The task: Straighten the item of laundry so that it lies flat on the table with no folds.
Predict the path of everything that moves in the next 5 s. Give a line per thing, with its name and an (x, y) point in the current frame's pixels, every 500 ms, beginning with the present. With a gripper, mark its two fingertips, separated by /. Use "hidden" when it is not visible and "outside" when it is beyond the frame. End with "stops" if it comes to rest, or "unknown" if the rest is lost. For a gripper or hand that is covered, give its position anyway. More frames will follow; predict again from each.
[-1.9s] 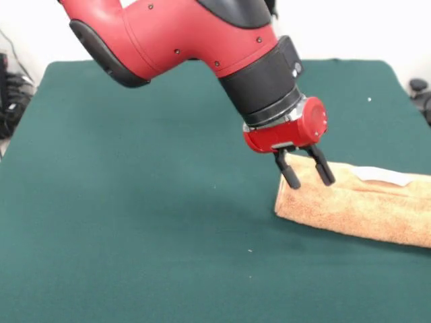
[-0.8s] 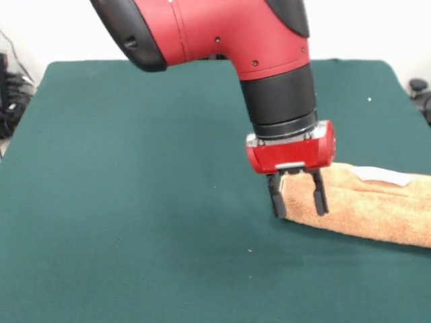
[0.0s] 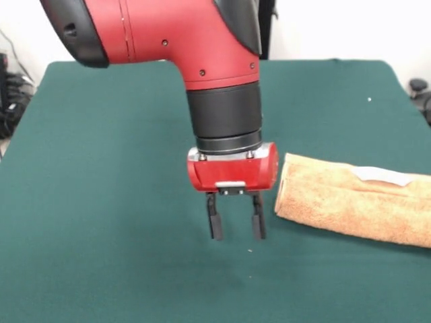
gripper: (255, 241)/(224, 240) (238, 235)/(211, 232) (253, 204)/(229, 200) (295, 175)/(270, 173) (376, 160)/(347, 159) (382, 192)/(351, 188) (346, 226)/(317, 224) (270, 238)/(240, 235) (187, 230)/(151, 223) (164, 208)/(155, 199) (279, 172)/(268, 163)

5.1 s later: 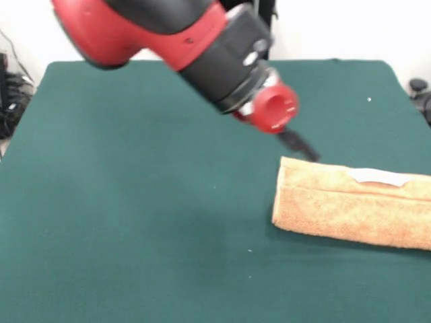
orange towel: (360, 205) (360, 205) (360, 205) (363, 207) (360, 208) (343, 214) (305, 220) stops
gripper: (316, 159)/(302, 151) (366, 145)/(349, 138) (366, 208)/(353, 198) (377, 218)/(360, 209) (384, 221)/(357, 210) (335, 229)/(310, 216) (226, 221)/(204, 205) (162, 208)/(140, 190) (104, 226)/(90, 211) (99, 225)/(95, 211) (189, 227)/(178, 214)

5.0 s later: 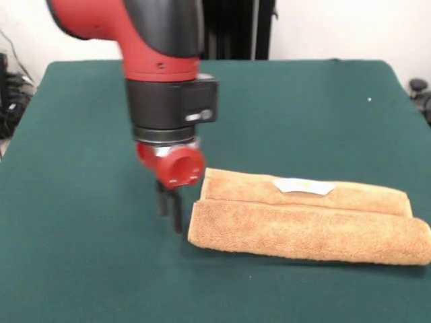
gripper: (170, 231)/(160, 218) (265, 197)/(246, 185) (286, 187)/(266, 175) (279, 217)/(260, 205) (290, 244)/(273, 232) (295, 248)/(282, 234) (295, 244)/(283, 230) (330, 213)/(316, 199) (365, 194)/(347, 182) (337, 220)/(323, 208) (318, 228)/(307, 216)

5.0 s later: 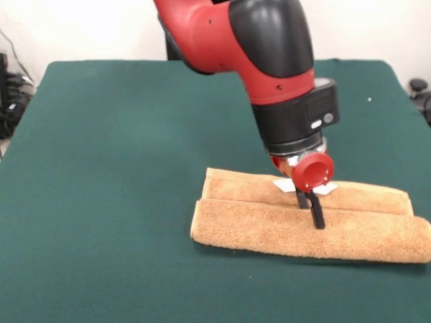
orange towel: (307, 218) (307, 218) (307, 218) (308, 220) (309, 221) (312, 229) (318, 260) (315, 289) (309, 297) (300, 297) (288, 295)
gripper: (318, 228)/(307, 216) (319, 228)/(308, 216) (319, 228)/(307, 216) (319, 229)/(307, 218) (322, 232)/(309, 221) (330, 239)/(315, 230) (346, 293)/(327, 283) outside outside outside outside

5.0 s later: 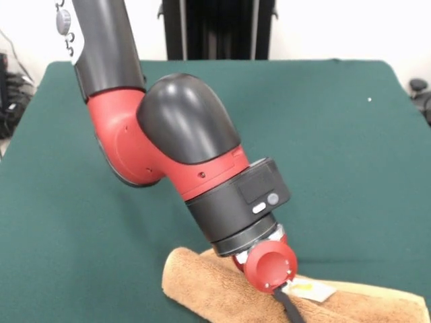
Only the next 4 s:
orange towel: (288, 295) (295, 284) (299, 193) (302, 131) (308, 83) (308, 45) (289, 23) (248, 18) (201, 18)
gripper: outside (306, 321)/(304, 319) (315, 209)/(312, 208) (311, 131)/(308, 131) (320, 85)/(317, 85) (318, 41)/(316, 40) (304, 6)/(302, 6) (256, 4)/(254, 4) (201, 4)/(197, 5)

